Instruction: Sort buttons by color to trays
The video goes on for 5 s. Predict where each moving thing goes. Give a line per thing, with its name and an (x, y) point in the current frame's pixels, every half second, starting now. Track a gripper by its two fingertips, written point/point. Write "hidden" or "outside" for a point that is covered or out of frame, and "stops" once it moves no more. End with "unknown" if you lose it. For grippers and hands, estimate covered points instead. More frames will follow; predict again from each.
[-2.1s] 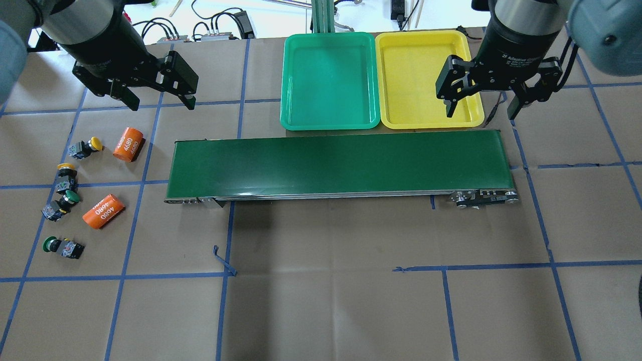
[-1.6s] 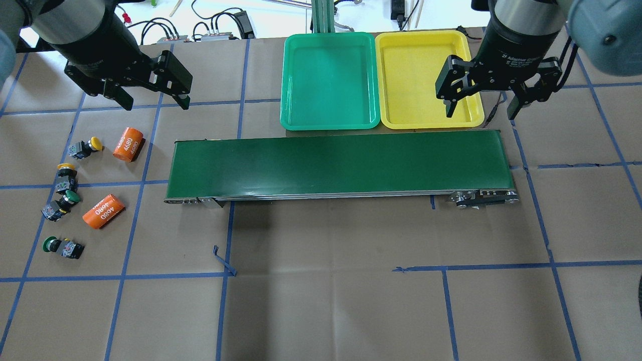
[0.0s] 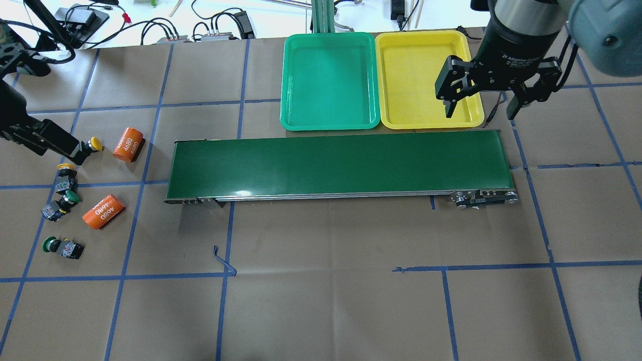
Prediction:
orange cylinder marked 4680: (103, 212) (103, 212) (103, 212) (103, 212) (103, 212) (109, 199) (137, 177) (174, 162) (189, 167) (196, 173) (217, 173)
robot's left gripper: (48, 153)/(83, 161) (62, 166)/(88, 182) (70, 186)/(92, 203) (85, 196)/(102, 216) (100, 206)/(114, 223) (102, 203)/(111, 214) (135, 171)/(142, 185) (177, 155)/(179, 172) (189, 164)/(188, 181) (190, 162)/(189, 187) (173, 148)/(178, 179)
robot's right gripper: (450, 114)/(505, 116) (450, 114)/(506, 116) (450, 114)/(506, 116) (450, 114)/(506, 116) (450, 114)/(506, 116) (450, 114)/(506, 116) (449, 115)/(504, 115) (448, 127)/(497, 115) (449, 151)/(478, 122) (459, 166)/(459, 128) (459, 160)/(452, 121)

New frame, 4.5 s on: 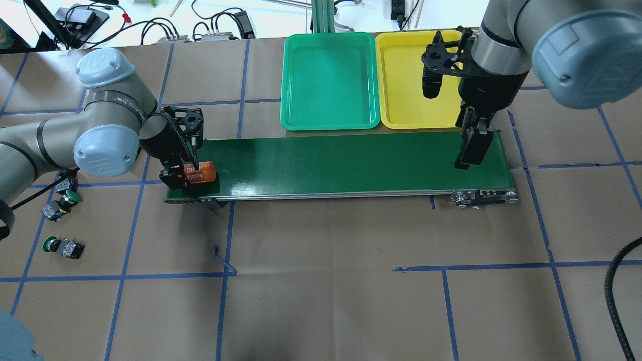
orange cylinder marked 4680: (196, 173) (216, 173) (237, 173) (256, 172) (276, 171) (297, 171) (318, 170) (339, 169) (360, 168) (381, 168) (402, 167)
yellow push button: hidden hidden (85, 147) (85, 147) (85, 147) (85, 147) (85, 147) (85, 144) (87, 137) (133, 137) (180, 151)
robot's left gripper: (191, 163)/(190, 187) (174, 149)/(178, 179) (129, 131)/(144, 156) (97, 124)/(113, 148) (77, 120)/(87, 146) (75, 119)/(76, 145) (81, 136)/(78, 160) (86, 148)/(84, 164) (88, 138)/(87, 150) (132, 135)/(131, 148) (182, 152)/(181, 165)
robot's right gripper: (459, 166)/(460, 128) (459, 160)/(452, 121) (461, 156)/(452, 117) (458, 155)/(450, 115) (453, 158)/(443, 119) (433, 158)/(422, 118) (416, 156)/(407, 117) (408, 157)/(403, 118) (406, 158)/(400, 119) (405, 161)/(400, 122) (406, 163)/(400, 124)

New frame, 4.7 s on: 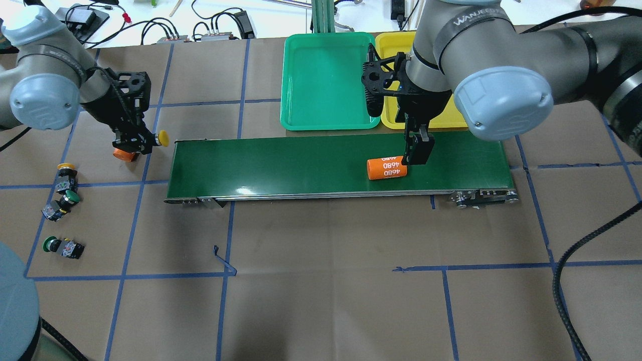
orange cylinder marked 4680: (387, 167) (409, 167) (429, 167) (451, 166) (472, 165) hidden hidden hidden hidden hidden (558, 195)
yellow push button: (150, 139) (194, 157) (215, 161) (236, 161) (255, 160) (275, 159) (295, 159) (315, 159) (335, 158) (355, 157) (373, 150)
green push button: (63, 247) (63, 247) (63, 247) (63, 247) (63, 247) (63, 247) (63, 247) (63, 247) (64, 245) (62, 236) (85, 200)
robot's left gripper: (151, 141)/(150, 153) (192, 155)/(191, 168) (196, 147)/(196, 174) (150, 147)/(148, 177) (107, 181)/(95, 212) (80, 219)/(61, 252) (73, 230)/(54, 263) (75, 231)/(57, 263) (75, 240)/(66, 255) (72, 230)/(65, 245) (96, 194)/(89, 208)
robot's right gripper: (406, 162)/(400, 123) (406, 164)/(400, 125) (406, 163)/(400, 124) (406, 164)/(400, 125) (404, 161)/(399, 122) (396, 158)/(392, 120) (367, 160)/(366, 123) (333, 174)/(334, 139) (333, 181)/(334, 147) (353, 171)/(353, 143) (370, 159)/(369, 141)

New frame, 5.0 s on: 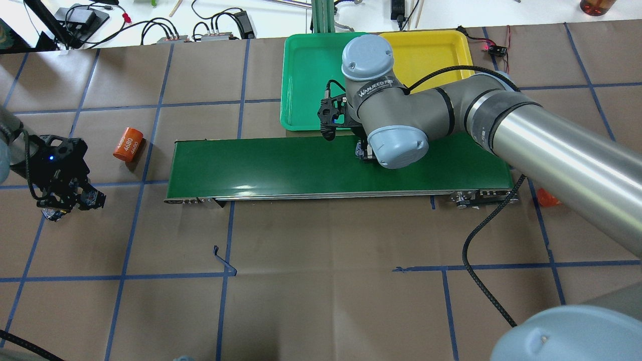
orange cylinder marked 4680: (128, 143) hidden (128, 143) (128, 143) (128, 143) (128, 143) (128, 143) (129, 144) (132, 145) (133, 141) (138, 132)
yellow push button: (373, 150) (396, 137) (426, 109) (436, 98) (431, 103) (431, 103) hidden hidden hidden hidden hidden
green push button: (85, 200) (145, 163) (189, 160) (210, 162) (229, 162) (249, 162) (269, 161) (289, 161) (309, 160) (330, 159) (350, 159)
robot's left gripper: (96, 194)/(89, 208) (153, 160)/(149, 174) (197, 154)/(195, 168) (200, 147)/(196, 171) (169, 140)/(167, 166) (129, 134)/(134, 158) (116, 127)/(125, 146) (119, 135)/(132, 151) (124, 144)/(137, 158) (126, 147)/(134, 156) (125, 134)/(133, 144)
robot's right gripper: (370, 159)/(370, 141) (393, 145)/(392, 130) (424, 117)/(420, 102) (437, 101)/(433, 87) (434, 105)/(427, 80) (416, 111)/(410, 78) (372, 136)/(373, 100) (359, 152)/(363, 117) (335, 171)/(339, 137) (328, 180)/(330, 147) (350, 175)/(350, 142)

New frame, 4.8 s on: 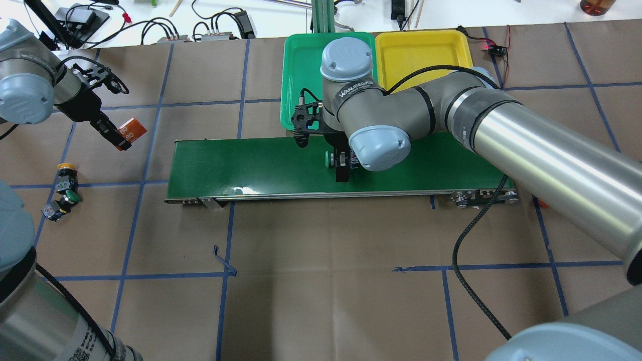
orange cylinder marked 4680: (128, 133) (157, 130) (200, 152) (215, 171) (234, 172) (254, 171) (275, 169) (294, 163) (315, 159) (335, 159) (356, 160)
green push button: (343, 159) (362, 158) (383, 150) (400, 125) (373, 102) (345, 108) stops
green push button: (60, 206) (60, 206) (60, 206) (60, 206) (60, 206) (60, 206) (60, 206) (60, 206) (60, 206) (60, 206) (73, 196)
robot's left gripper: (122, 139)/(130, 148) (150, 133)/(154, 146) (196, 150)/(195, 166) (208, 168)/(205, 186) (178, 154)/(178, 183) (119, 152)/(125, 178) (81, 157)/(88, 182) (54, 171)/(65, 195) (52, 188)/(62, 209) (60, 201)/(68, 219) (68, 210)/(73, 223)
robot's right gripper: (340, 178)/(340, 146) (368, 172)/(369, 141) (391, 159)/(391, 145) (411, 135)/(410, 120) (379, 110)/(379, 95) (346, 102)/(348, 82) (351, 85)/(353, 52) (382, 114)/(384, 81) (394, 157)/(394, 122) (391, 161)/(391, 124) (389, 160)/(388, 123)

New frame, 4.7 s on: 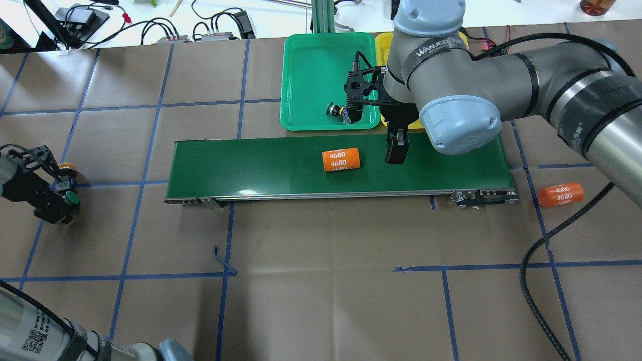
orange cylinder marked 4680: (341, 159) (362, 160) (384, 160) (405, 160) (426, 160) (447, 159) (468, 158) (489, 157) (510, 156) hidden hidden
green push button: (60, 206) (79, 191) (97, 176) (129, 163) (187, 168) (208, 172) (227, 172) (248, 171) (268, 170) (288, 170) (310, 168)
robot's left gripper: (63, 204)/(71, 221) (68, 211)/(72, 221) (69, 191)/(74, 202) (132, 166)/(133, 179) (191, 168)/(190, 181) (192, 159)/(190, 185) (142, 155)/(145, 183) (94, 168)/(103, 192) (70, 161)/(90, 176) (55, 170)/(80, 179) (51, 183)/(76, 190)
robot's right gripper: (390, 160)/(390, 123) (389, 160)/(388, 123) (389, 160)/(388, 123) (389, 159)/(388, 122) (388, 160)/(388, 122) (388, 160)/(388, 123) (388, 161)/(387, 124) (388, 166)/(387, 129) (379, 168)/(379, 131) (350, 171)/(353, 134) (330, 180)/(333, 144)

